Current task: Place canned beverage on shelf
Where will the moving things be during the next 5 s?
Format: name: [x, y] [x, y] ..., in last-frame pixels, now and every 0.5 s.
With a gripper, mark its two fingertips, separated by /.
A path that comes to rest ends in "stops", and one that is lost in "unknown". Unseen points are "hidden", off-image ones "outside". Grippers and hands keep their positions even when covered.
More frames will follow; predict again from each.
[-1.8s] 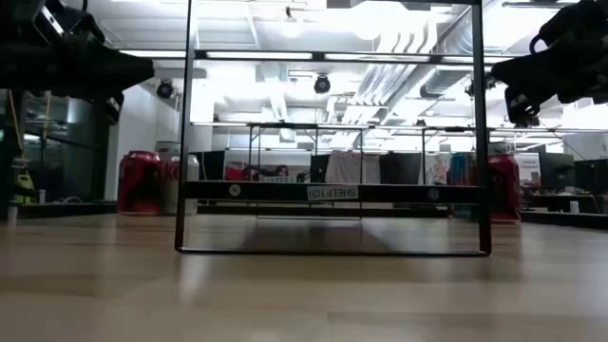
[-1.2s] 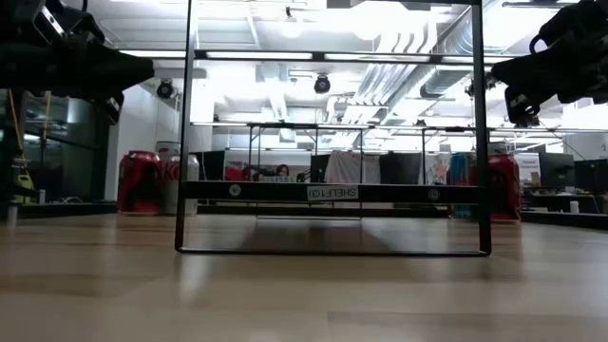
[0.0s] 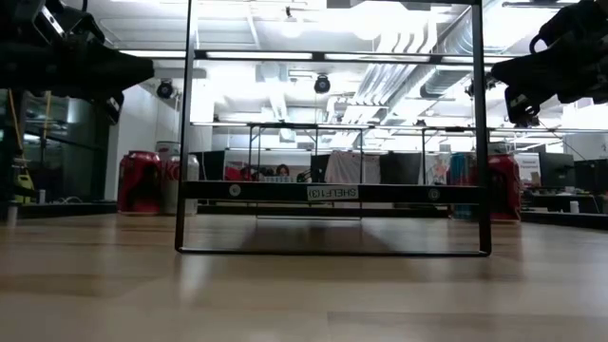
robot's left gripper: [156, 73]/[156, 73] [156, 73]/[156, 73] [156, 73]/[156, 73] [157, 62]/[156, 61] [156, 20]/[154, 14] [192, 25]/outside [145, 103]/[176, 101] [120, 133]/[154, 137] [125, 157]/[158, 156] [130, 166]/[161, 166] [129, 167]/[159, 168]

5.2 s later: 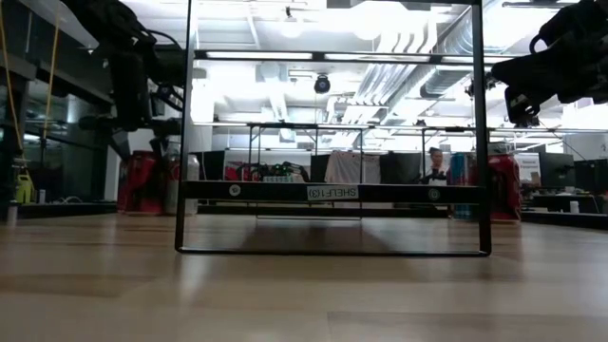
red Coca-Cola can: [144, 182] [155, 149] [166, 116] [226, 114] [272, 129] [275, 149] [274, 154] stops
robot's left gripper: [131, 166]/[156, 168] [127, 153]/[147, 153] [146, 108]/[163, 99] [223, 87]/[235, 78] [277, 112]/[279, 108] [274, 132]/[276, 129] [276, 138]/[279, 135] [283, 118]/[289, 112] [260, 117]/[284, 110] [261, 122]/[288, 116] [262, 139]/[290, 133]

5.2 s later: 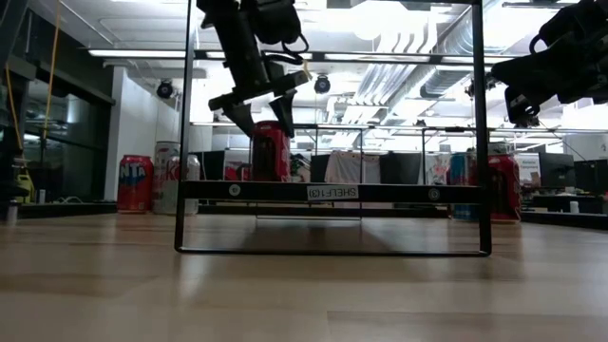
robot's left gripper: [259, 141]/[287, 136] [270, 137]/[283, 134] [279, 136]/[281, 129] [278, 136]/[278, 129] [277, 137]/[278, 130] [285, 117]/[289, 108] [276, 103]/[297, 97] [256, 129]/[284, 124] [259, 133]/[289, 126] [261, 138]/[288, 133] [272, 135]/[287, 133]

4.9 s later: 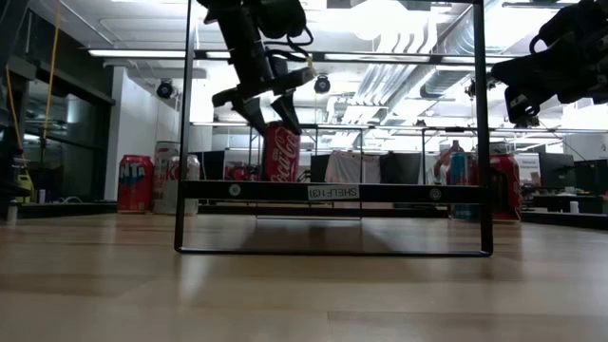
robot's left gripper: [270, 136]/[286, 133] [275, 133]/[283, 129] [278, 131]/[280, 125] [277, 132]/[278, 126] [276, 132]/[278, 127] [282, 118]/[284, 111] [294, 72]/[299, 51] [261, 21]/outside [249, 1]/outside [248, 7]/outside [248, 6]/outside
robot's right gripper: [492, 72]/[492, 72] [492, 72]/[492, 72] [492, 72]/[492, 72] [492, 72]/[492, 72] [492, 72]/[492, 72] [492, 72]/[492, 72] [492, 72]/[492, 72] [490, 71]/[490, 71] [499, 10]/[499, 10] [455, 2]/[456, 19] [485, 90]/[531, 99]

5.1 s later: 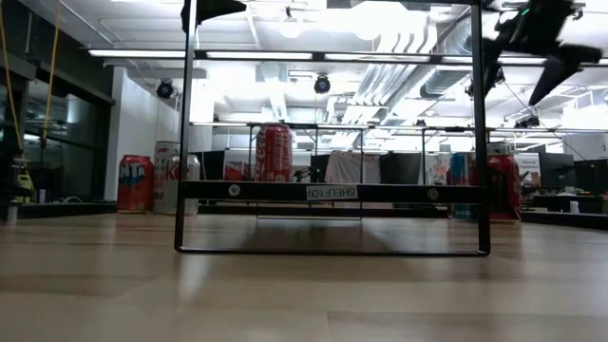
red and black can: [500, 188] [500, 188] [500, 188] [500, 188] [491, 139] [428, 130] [355, 137] [340, 145] stops
robot's left gripper: [248, 6]/outside [248, 6]/outside [248, 5]/outside [248, 6]/outside [248, 5]/outside [247, 9]/outside outside outside outside stops
robot's right gripper: [481, 104]/[527, 108] [474, 152]/[515, 148] [479, 161]/[518, 157] [480, 179]/[513, 174] [496, 136]/[522, 142] [400, 43]/[412, 66] [354, 124]/[357, 131] [340, 127]/[343, 133] [365, 111]/[361, 123] [340, 79]/[375, 96] [319, 86]/[366, 101]

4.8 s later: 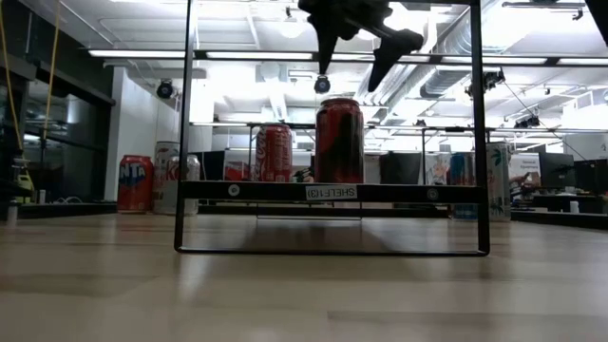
robot's right gripper: [324, 76]/[368, 93] [316, 106]/[364, 116] [320, 122]/[367, 129] [328, 122]/[362, 128] [329, 124]/[361, 130] [311, 126]/[346, 132] [315, 127]/[351, 133] [316, 128]/[351, 134] [322, 130]/[357, 134] [325, 131]/[368, 135] [342, 110]/[375, 118]

